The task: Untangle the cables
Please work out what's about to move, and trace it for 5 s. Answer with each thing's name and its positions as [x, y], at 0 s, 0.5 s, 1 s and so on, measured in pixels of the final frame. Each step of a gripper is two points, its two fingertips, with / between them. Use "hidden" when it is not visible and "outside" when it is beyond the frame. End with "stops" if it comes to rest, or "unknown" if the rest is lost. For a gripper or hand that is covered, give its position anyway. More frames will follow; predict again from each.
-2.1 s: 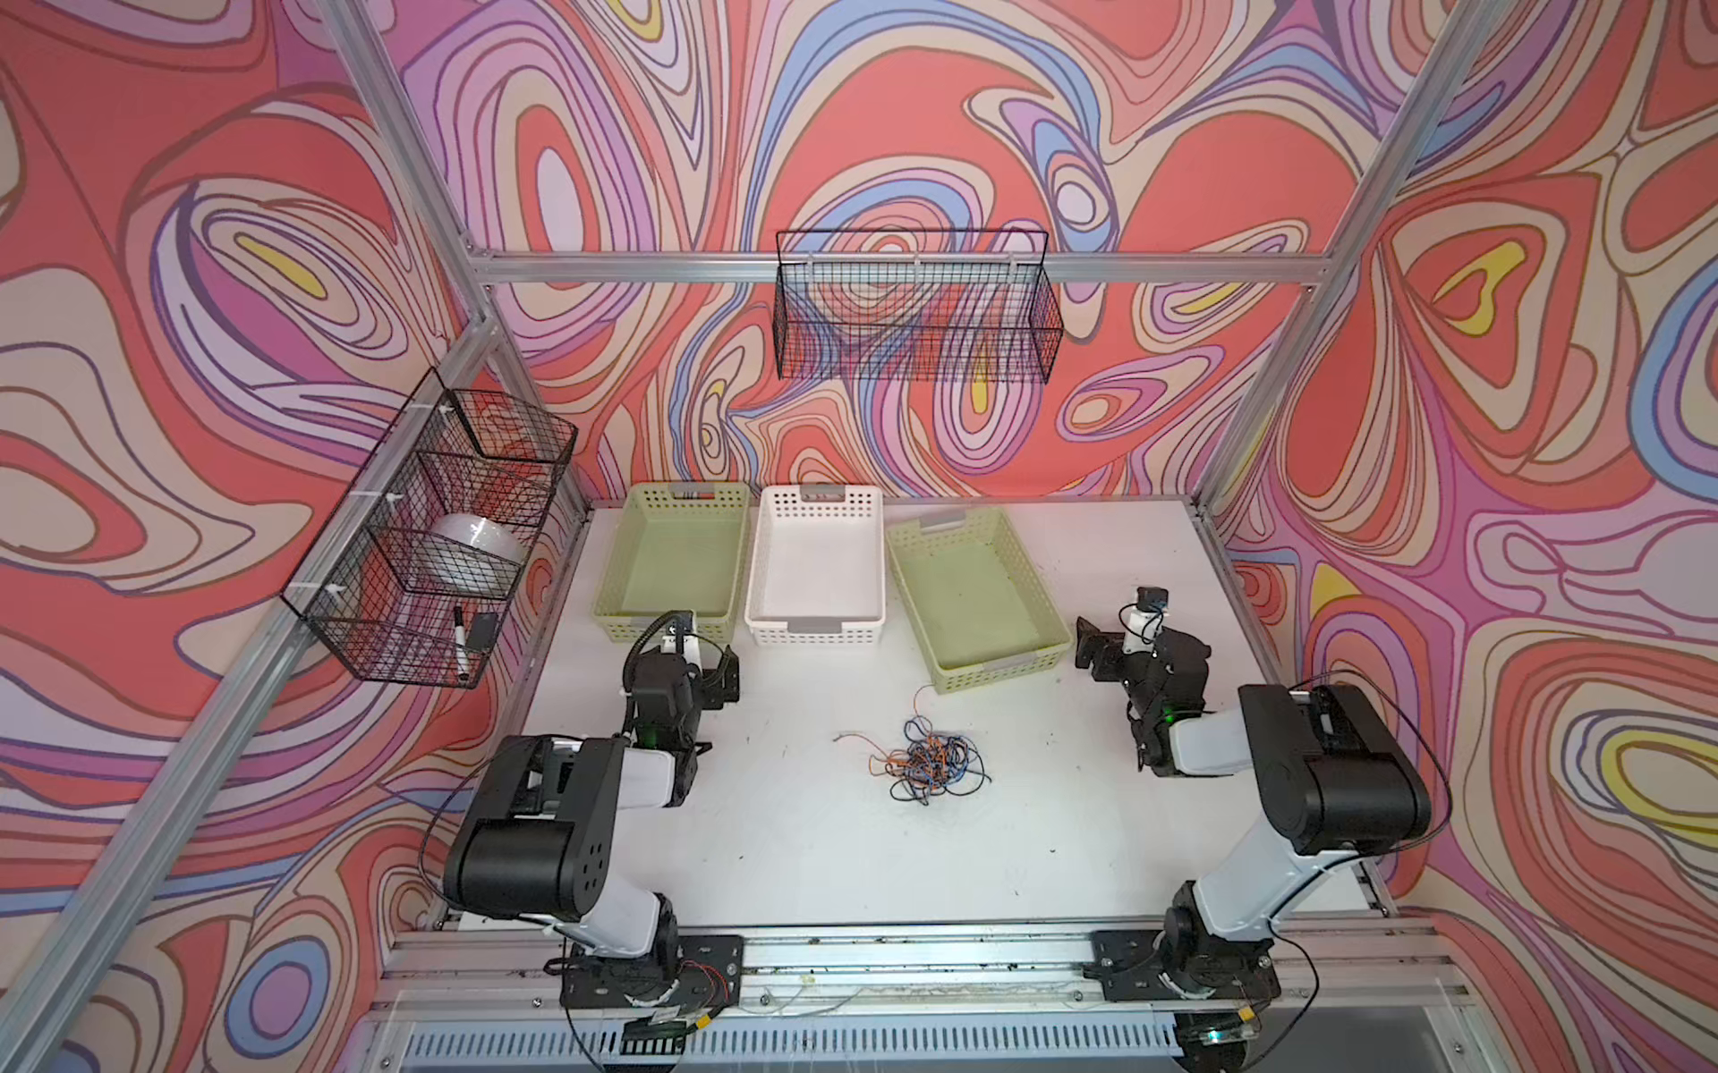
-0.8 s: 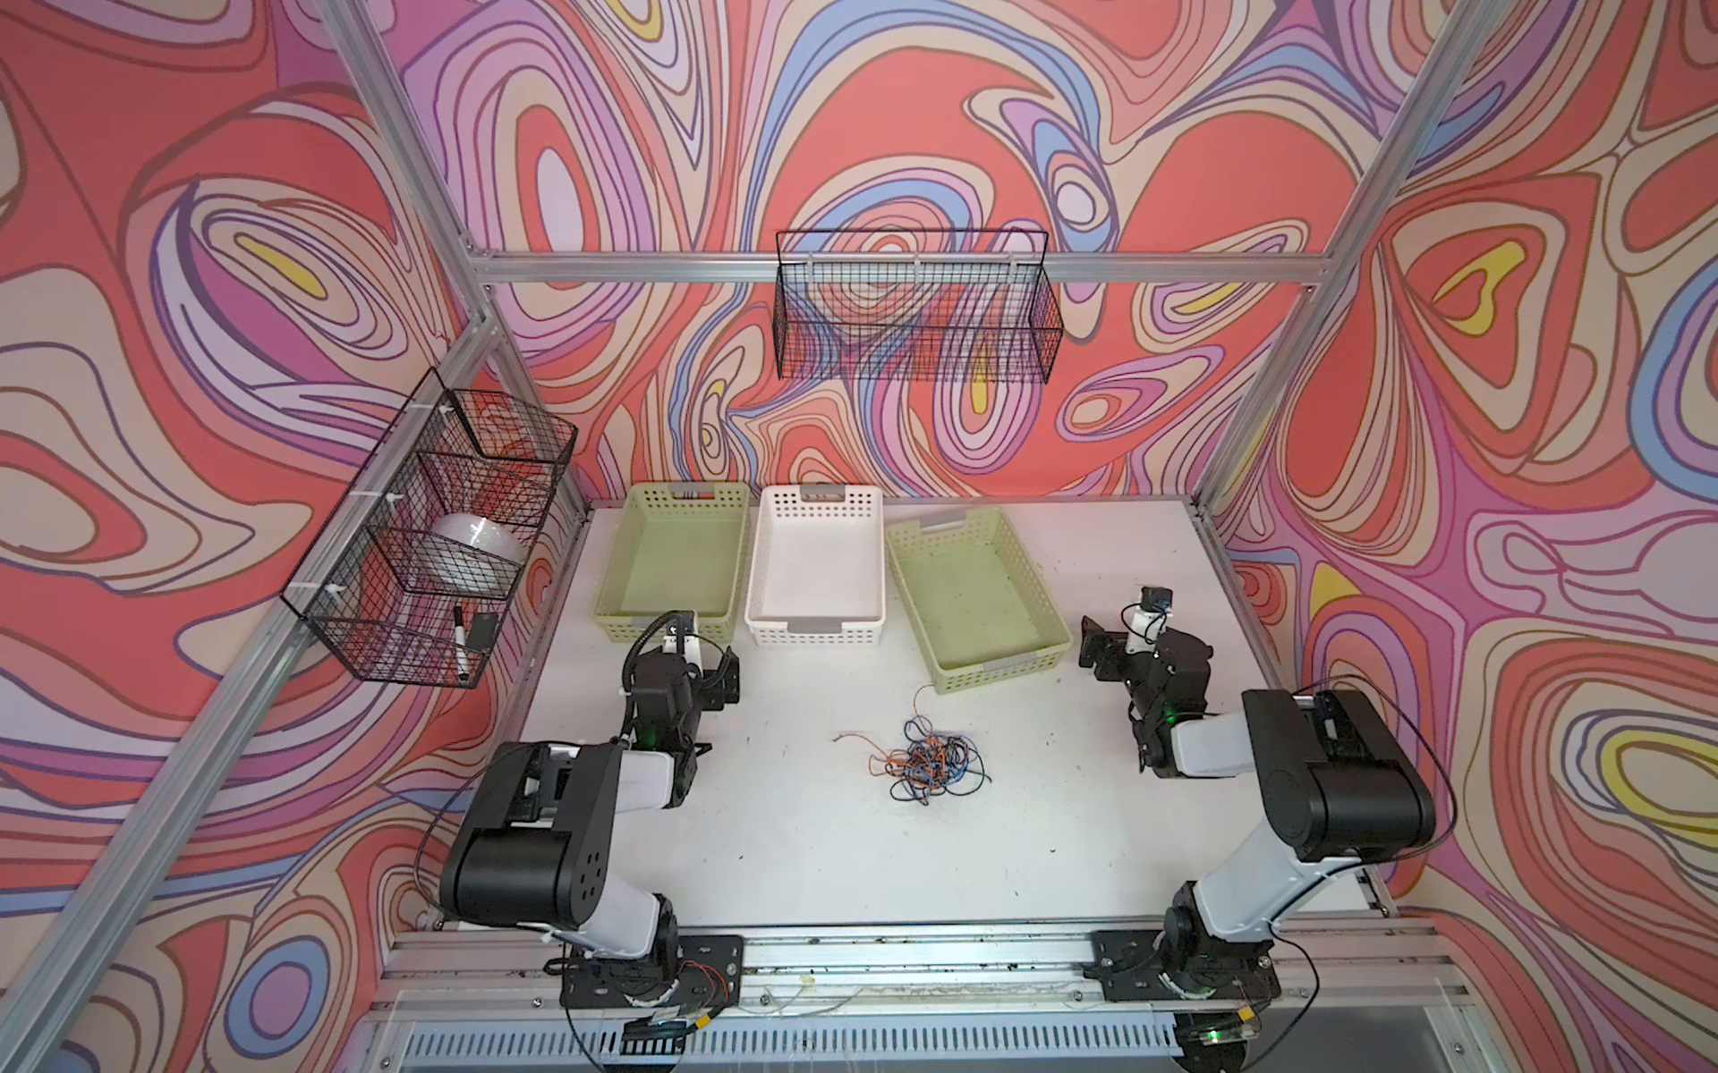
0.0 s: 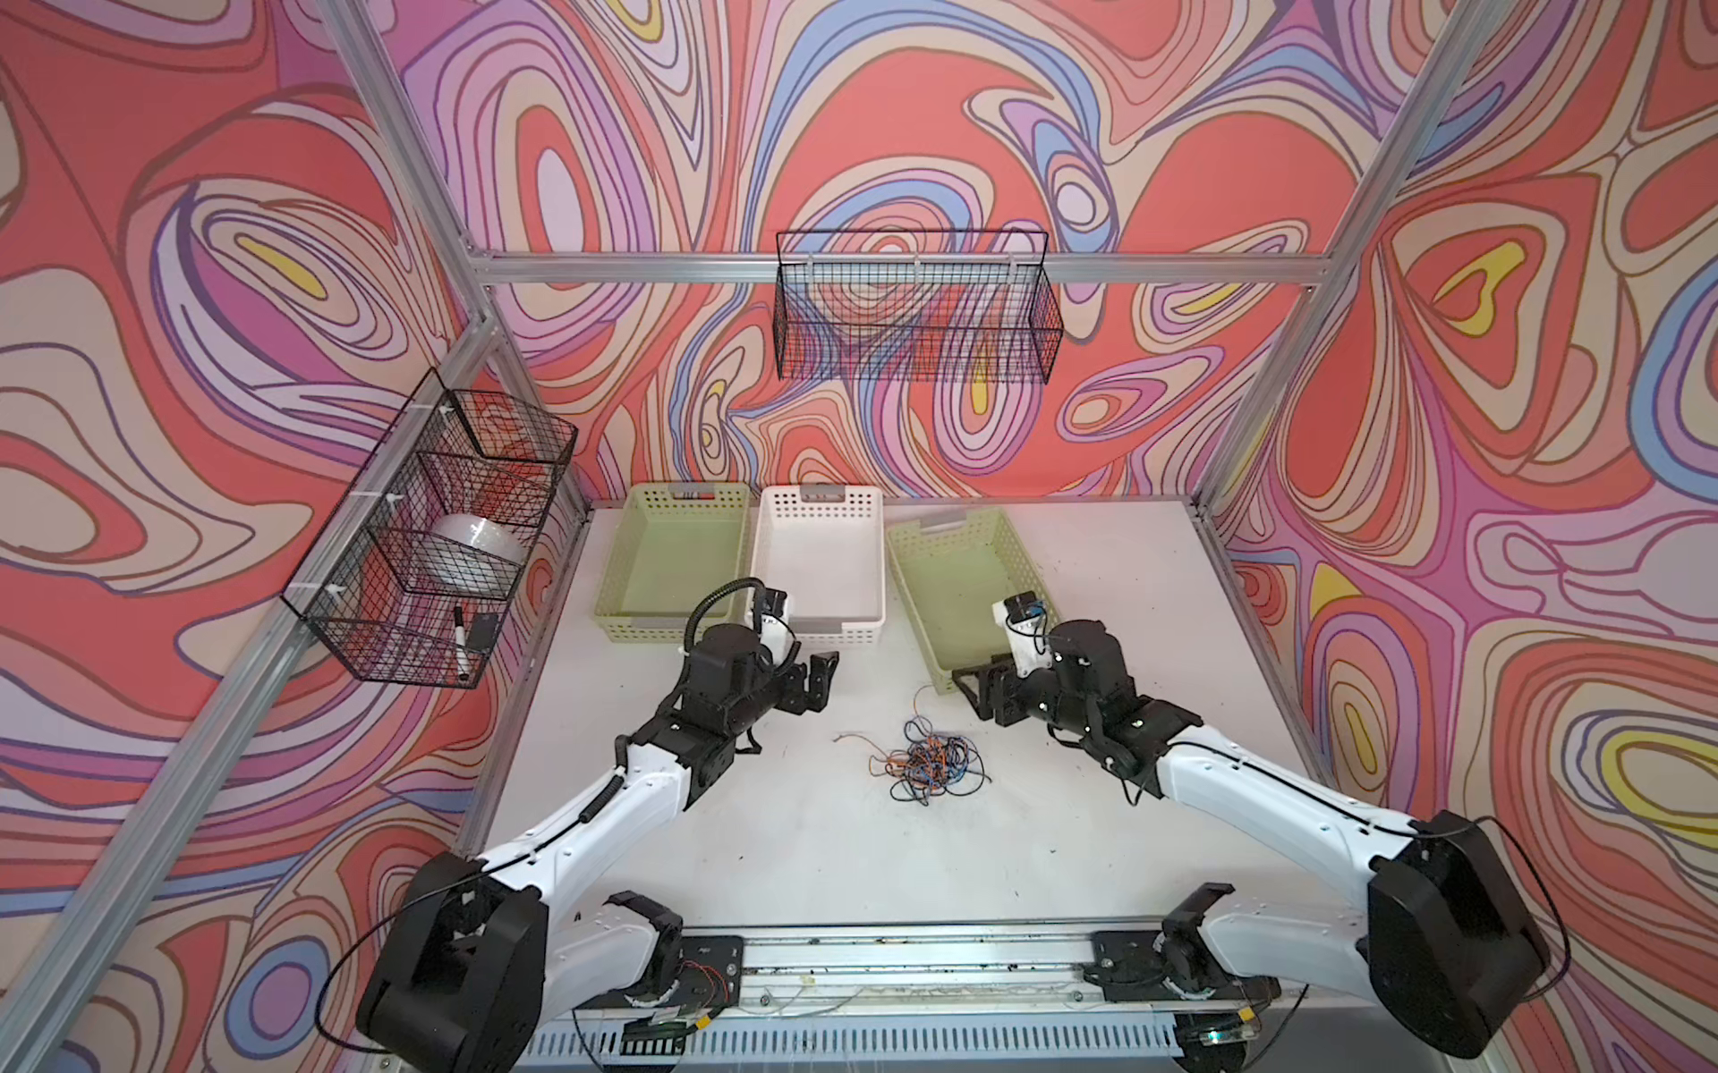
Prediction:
tangle of orange and black cables: [926, 762] [926, 762] [925, 739] [924, 716] [922, 700] [920, 690] [919, 681] [919, 688] stops
blue cable: [937, 759] [937, 759] [934, 736] [930, 713] [928, 697] [925, 687] [924, 679] [924, 686] stops
blue cable: [929, 759] [929, 759] [927, 735] [924, 711] [922, 695] [920, 685] [919, 676] [919, 684] stops
robot's left gripper: [781, 641]/[834, 655] [824, 656]/[873, 668] [837, 661]/[884, 671] [850, 672]/[892, 680] [876, 675]/[916, 677] [892, 663]/[926, 659] [916, 656]/[922, 655] stops
robot's right gripper: [956, 672]/[992, 660] [929, 751]/[963, 739] [937, 730]/[940, 728] [929, 697]/[931, 696] [937, 673]/[939, 672] [938, 664]/[939, 662] [927, 673]/[933, 667] [937, 682]/[965, 657] [960, 703]/[984, 686] [943, 711]/[964, 694] [929, 685]/[944, 674]

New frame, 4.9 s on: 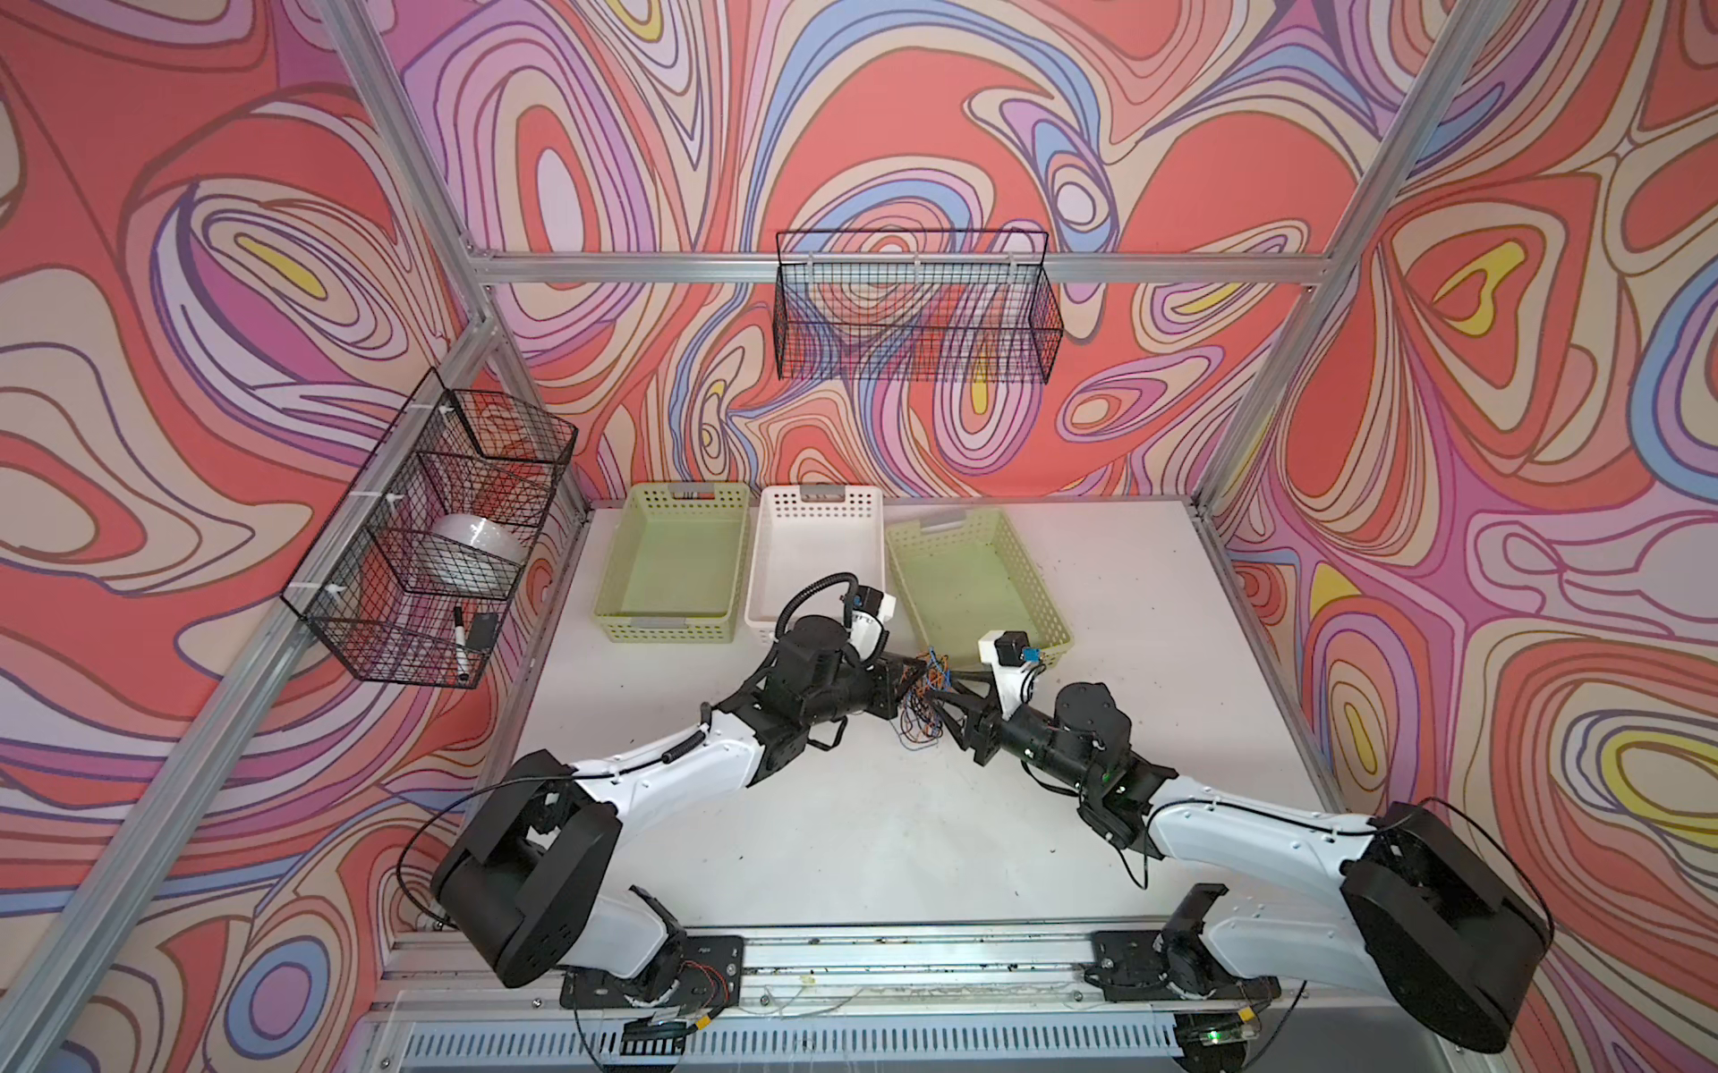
robot's right gripper: [926, 693]/[944, 678] [961, 675]/[968, 673] [988, 671]/[993, 670] [994, 674]/[1018, 668] [959, 690]/[990, 676] [942, 691]/[971, 683] [1014, 679]/[1039, 681] [984, 667]/[1010, 658] [954, 691]/[977, 680] [954, 705]/[972, 704] [968, 693]/[968, 693]

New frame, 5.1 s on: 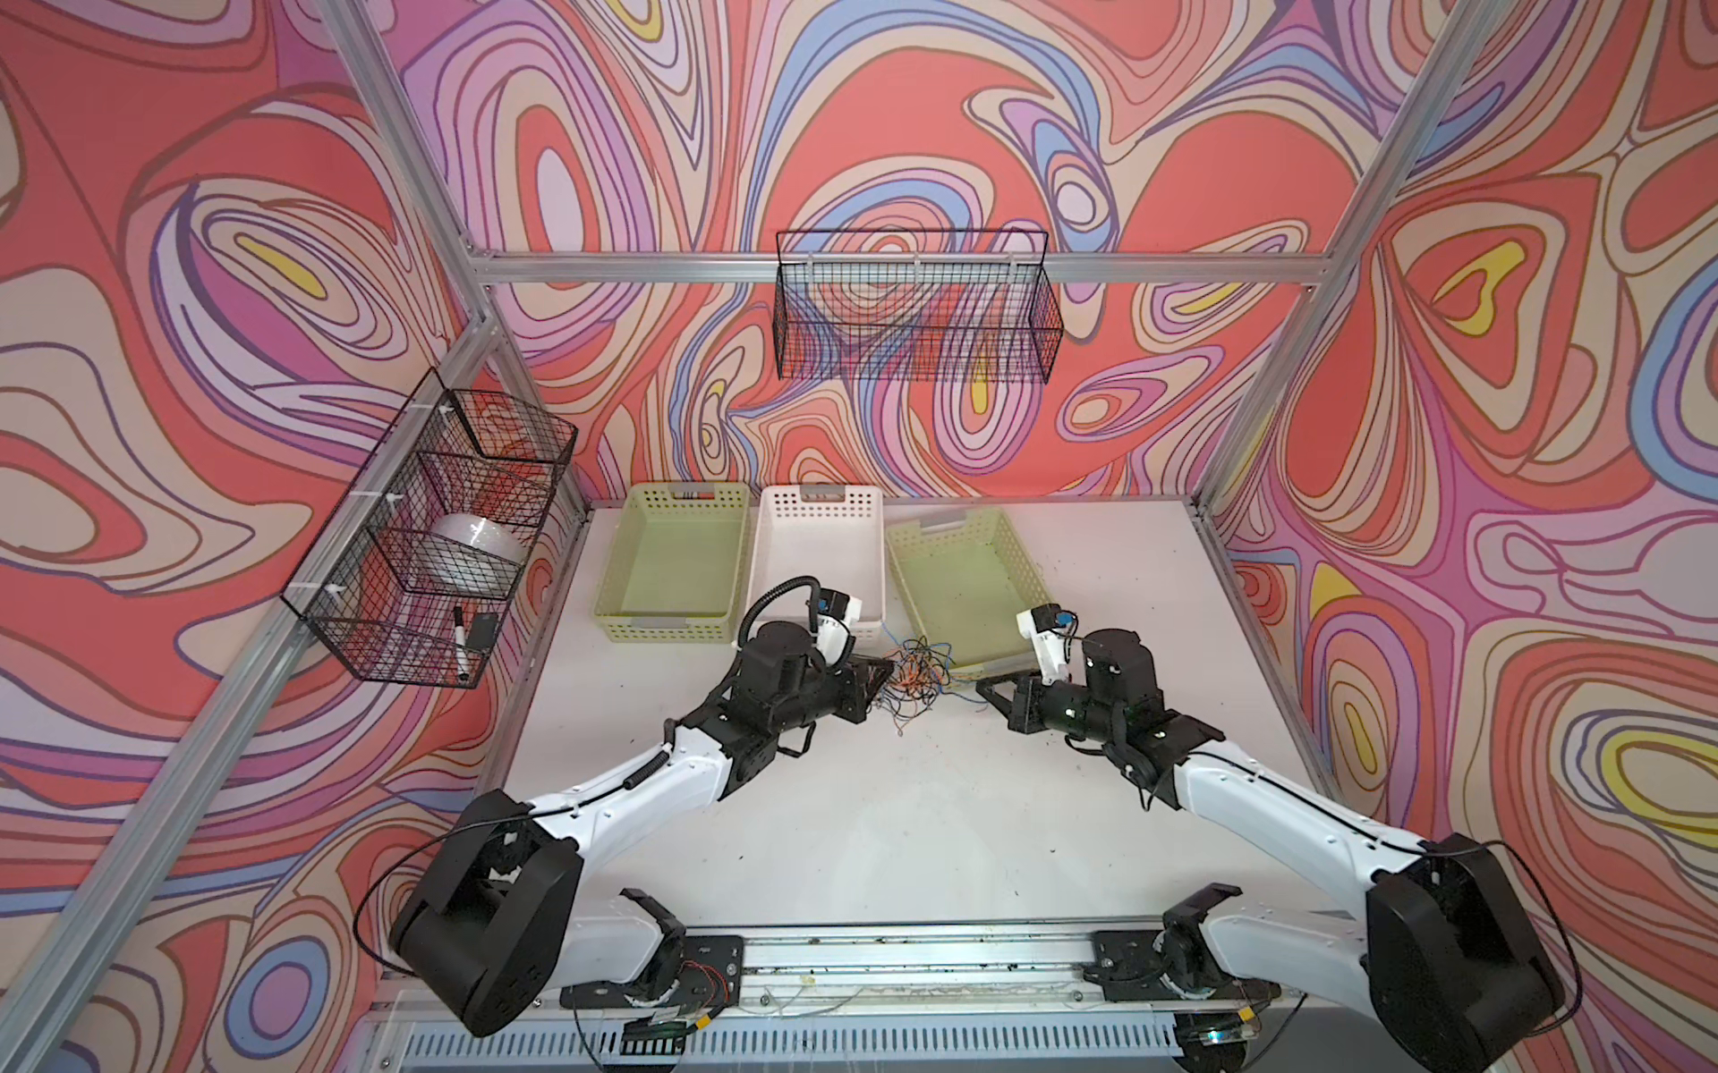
tangle of orange and black cables: [915, 676] [924, 681] [924, 692] [912, 712] [907, 724] [912, 719] [919, 691] [912, 684] [904, 683] [895, 684] [878, 692]
blue cable: [926, 676] [933, 674] [934, 679] [926, 692] [922, 699] [925, 693] [928, 665] [926, 659] [923, 658] [931, 648] [958, 633]
blue cable: [918, 673] [926, 673] [927, 681] [915, 700] [909, 711] [914, 705] [919, 675] [915, 671] [908, 672] [899, 673] [883, 684]
robot's left gripper: [890, 666]/[893, 667] [862, 679]/[900, 692] [883, 650]/[910, 666] [853, 646]/[891, 660] [871, 680]/[908, 684] [892, 693]/[902, 693] [876, 700]/[876, 700] [883, 692]/[913, 710] [889, 675]/[926, 694] [901, 680]/[901, 680] [861, 679]/[861, 679]
robot's right gripper: [978, 685]/[978, 685] [984, 681]/[984, 681] [980, 685]/[980, 685] [965, 708]/[965, 708] [954, 703]/[954, 703] [960, 692]/[960, 692] [975, 669]/[975, 669] [967, 667]/[967, 667] [954, 671]/[954, 671] [988, 643]/[988, 643] [1052, 615]/[1052, 615]

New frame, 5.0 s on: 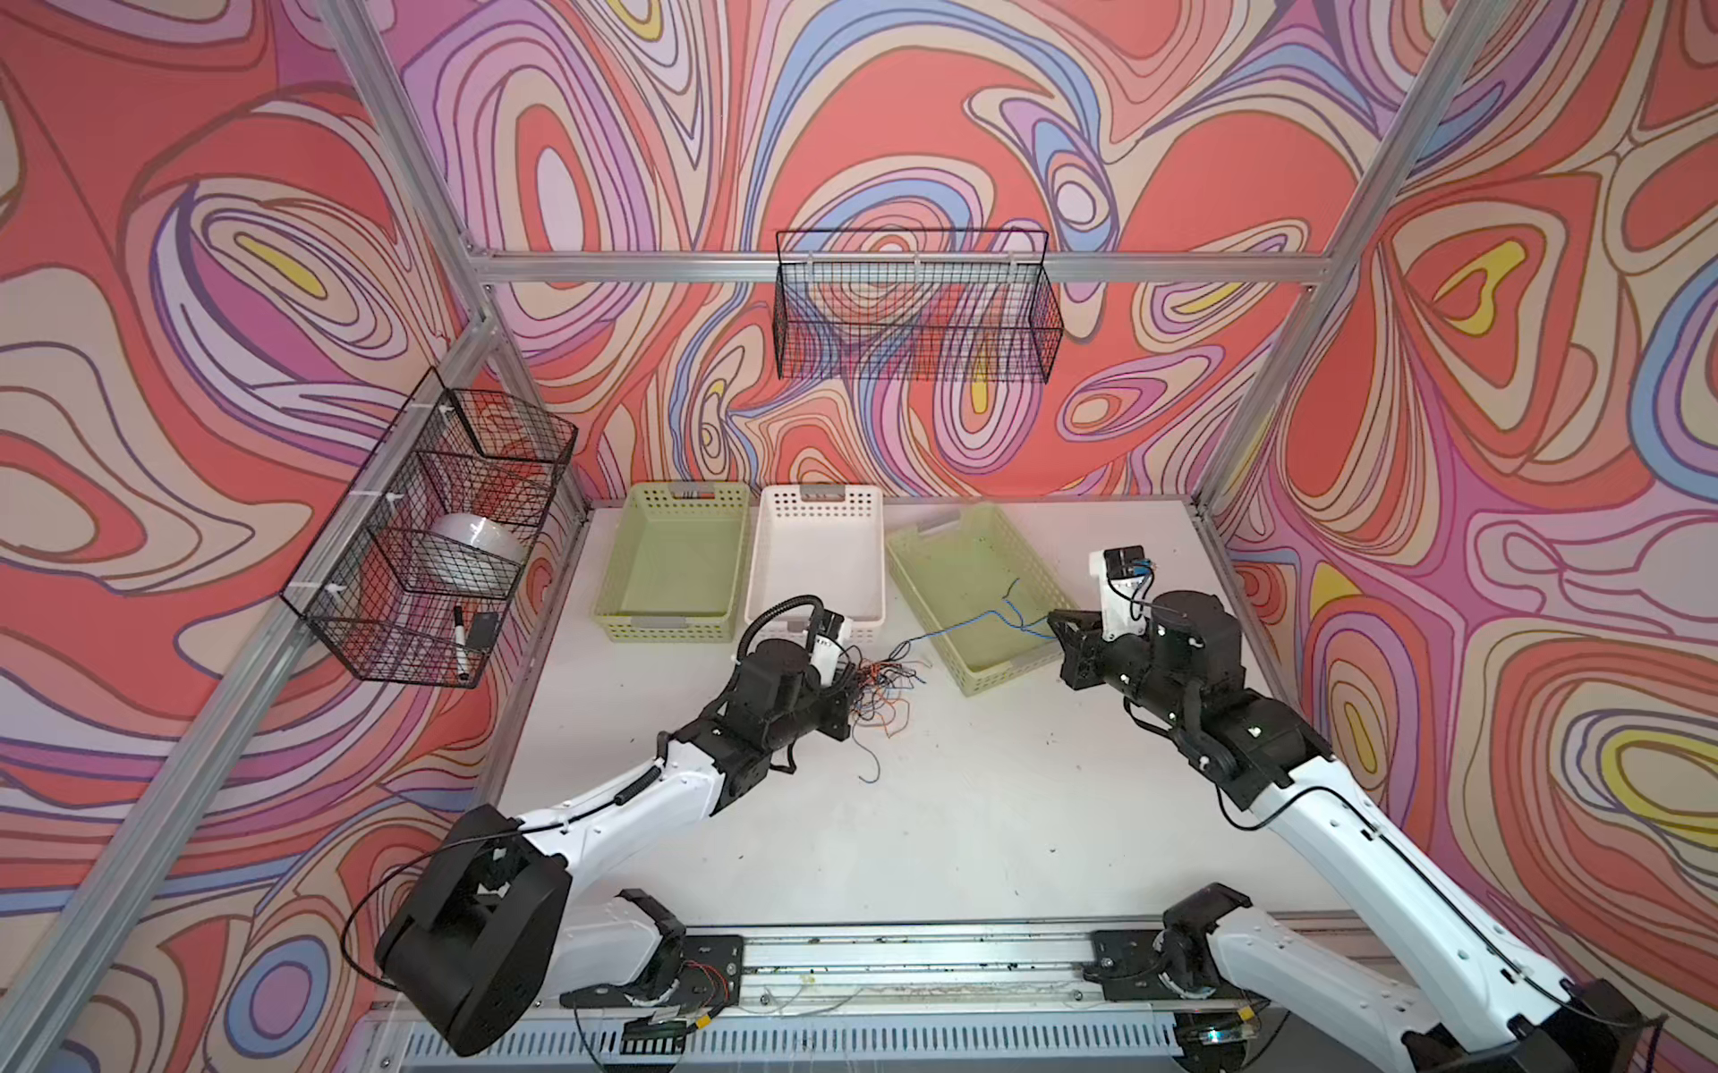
tangle of orange and black cables: [878, 692] [883, 692] [905, 700] [899, 714] [897, 719] [905, 705] [915, 695] [910, 719] stops
blue cable: [883, 684] [897, 681] [918, 689] [909, 707] [905, 714] [905, 697] [918, 687] [913, 714] stops
robot's left gripper: [861, 679]/[861, 679] [839, 693]/[839, 693] [834, 700]/[863, 713] [883, 683]/[913, 705] [907, 702]/[915, 710] [902, 675]/[902, 675] [834, 668]/[837, 669] [897, 671]/[930, 699] [915, 690]/[933, 706] [901, 685]/[927, 707] [936, 632]/[951, 643]
robot's right gripper: [1052, 615]/[1052, 615] [1107, 609]/[1107, 609] [1071, 608]/[1071, 608] [1032, 622]/[1032, 622] [1033, 615]/[1033, 615] [1062, 633]/[1062, 633] [1086, 630]/[1086, 630] [1040, 632]/[1040, 632] [1045, 618]/[1045, 618] [1032, 618]/[1032, 618] [1021, 616]/[1021, 616]

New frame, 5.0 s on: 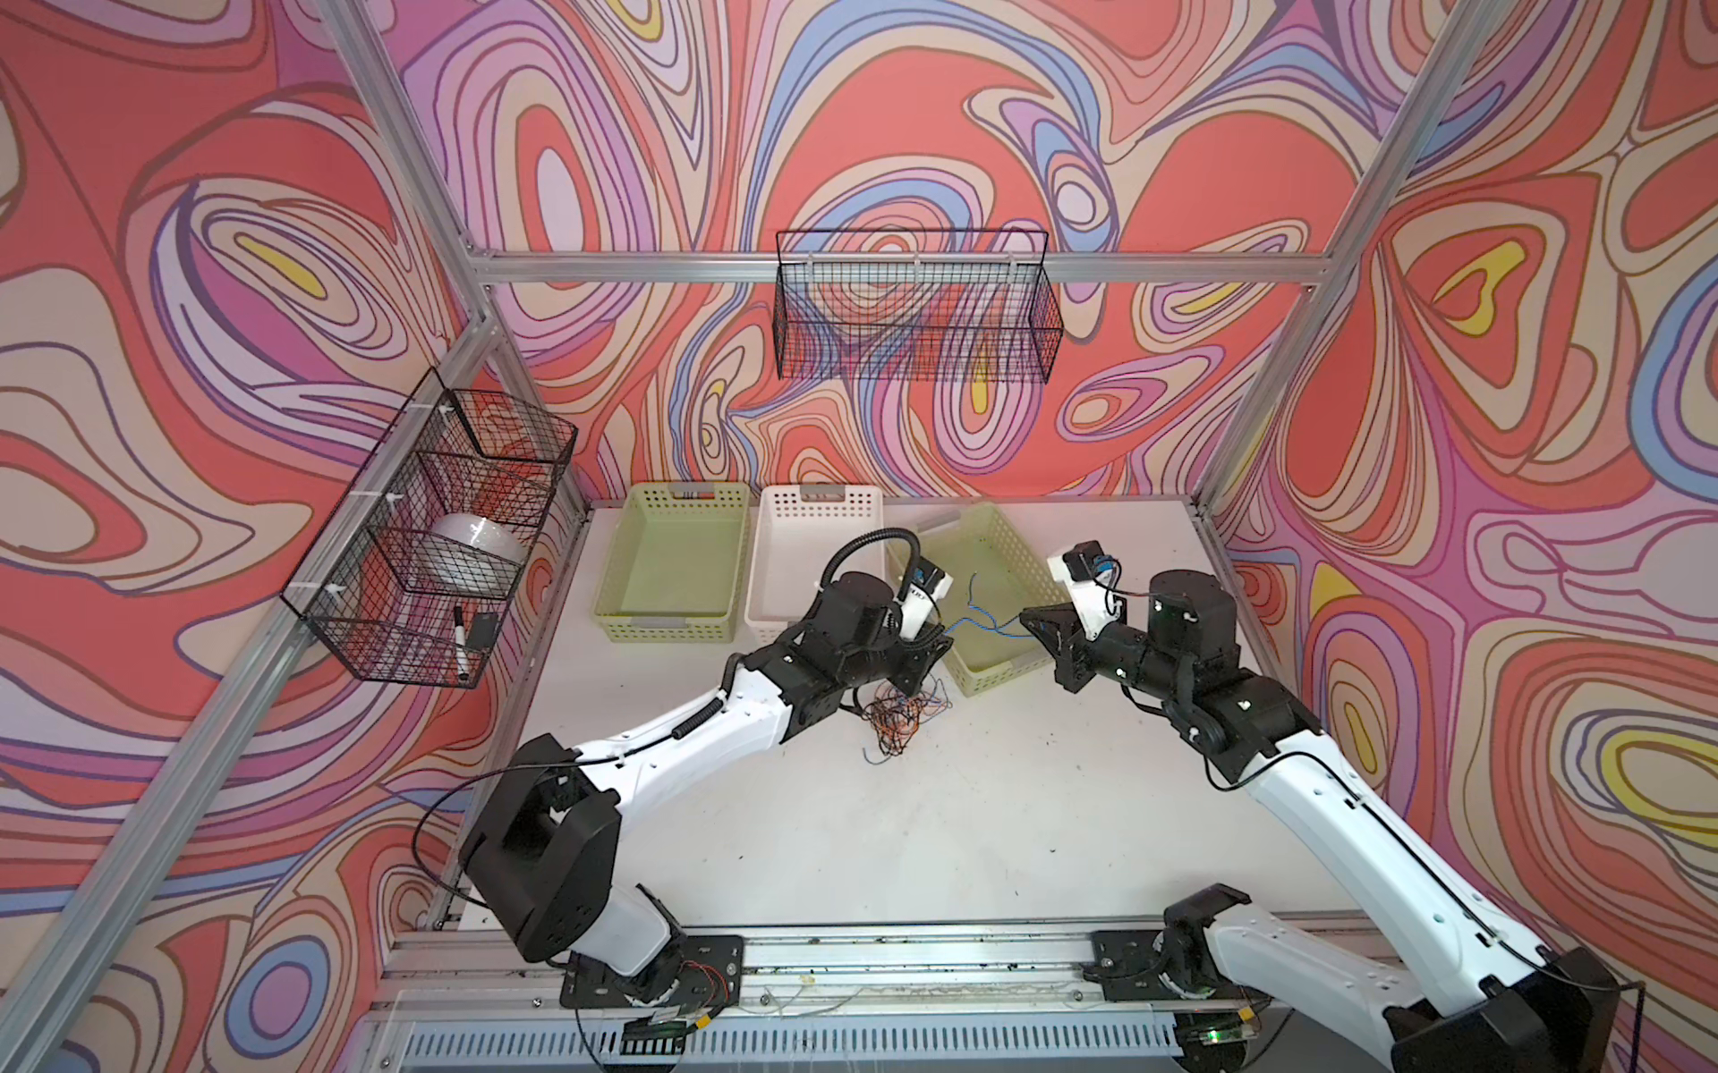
tangle of orange and black cables: [902, 716] [915, 722] [902, 705] [899, 705] [899, 708] [918, 708] [921, 700] [912, 727] [905, 749] stops
blue cable: [956, 630] [958, 608] [937, 585] [929, 577] [923, 582] [907, 609] [899, 625] [877, 585] [856, 548] [842, 531] [835, 567]
blue cable: [905, 708] [917, 709] [905, 692] [902, 692] [902, 695] [910, 689] [910, 687] [901, 714] [895, 737] stops
robot's left gripper: [936, 632]/[951, 643] [941, 619]/[941, 619] [923, 603]/[923, 603] [911, 600]/[911, 600] [905, 607]/[905, 607] [881, 627]/[881, 627] [868, 639]/[868, 639] [829, 620]/[829, 620] [825, 563]/[825, 563] [816, 535]/[816, 535] [799, 574]/[824, 578]
robot's right gripper: [1021, 616]/[1021, 616] [1028, 606]/[1061, 590] [955, 695]/[979, 675] [903, 706]/[923, 690] [906, 686]/[906, 686] [932, 682]/[932, 682] [945, 675]/[945, 675] [951, 692]/[951, 692] [916, 709]/[941, 696] [926, 678]/[956, 663] [929, 688]/[960, 674]

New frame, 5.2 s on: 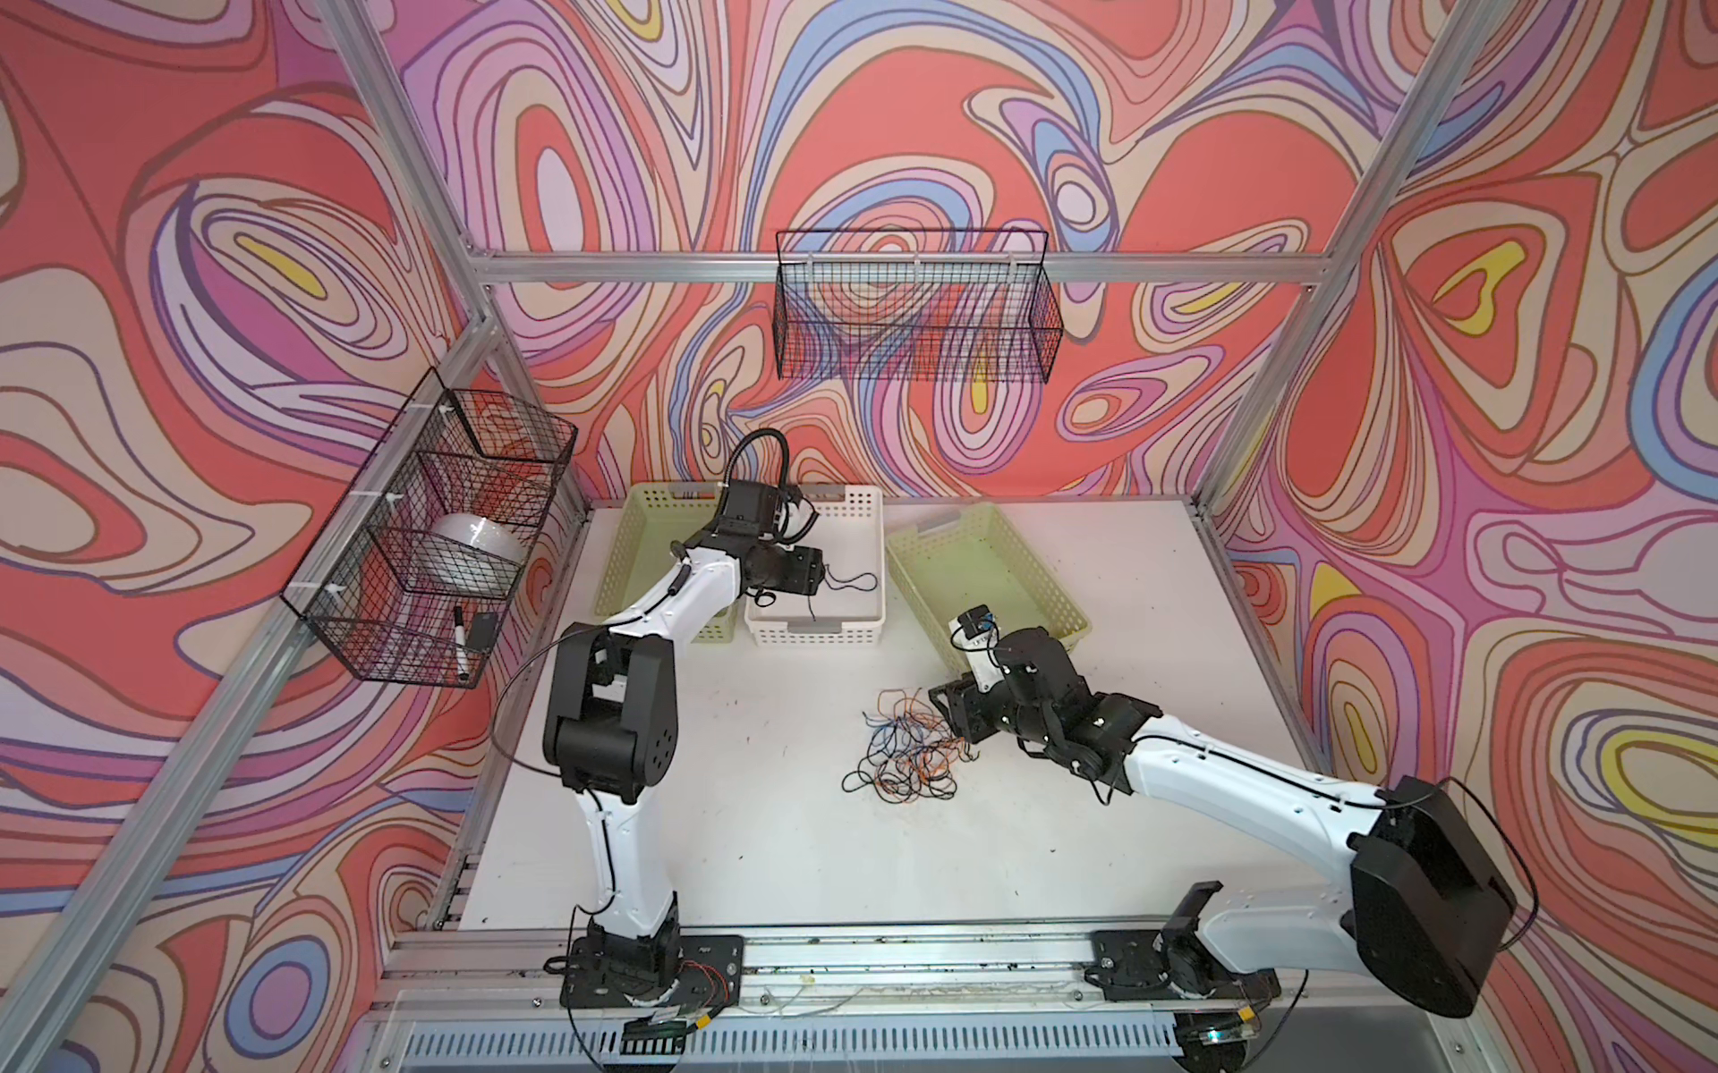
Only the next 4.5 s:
blue cable: [902, 743] [902, 743] [902, 743] [901, 742] [899, 735] [907, 711] [926, 649] [905, 590] [884, 550] [864, 514]
robot's left gripper: [790, 568]/[825, 573] [822, 642]/[858, 653] [854, 722]/[888, 707] [874, 716]/[879, 714] [914, 684]/[914, 684] [931, 666]/[931, 666] [934, 575]/[934, 575] [913, 483]/[913, 483] [890, 384]/[890, 384] [840, 342]/[840, 342]
robot's right gripper: [930, 694]/[961, 681] [916, 706]/[943, 692] [945, 716]/[974, 703] [950, 723]/[978, 709] [914, 714]/[944, 703] [899, 695]/[928, 689] [905, 724]/[934, 721] [910, 736]/[938, 729] stops

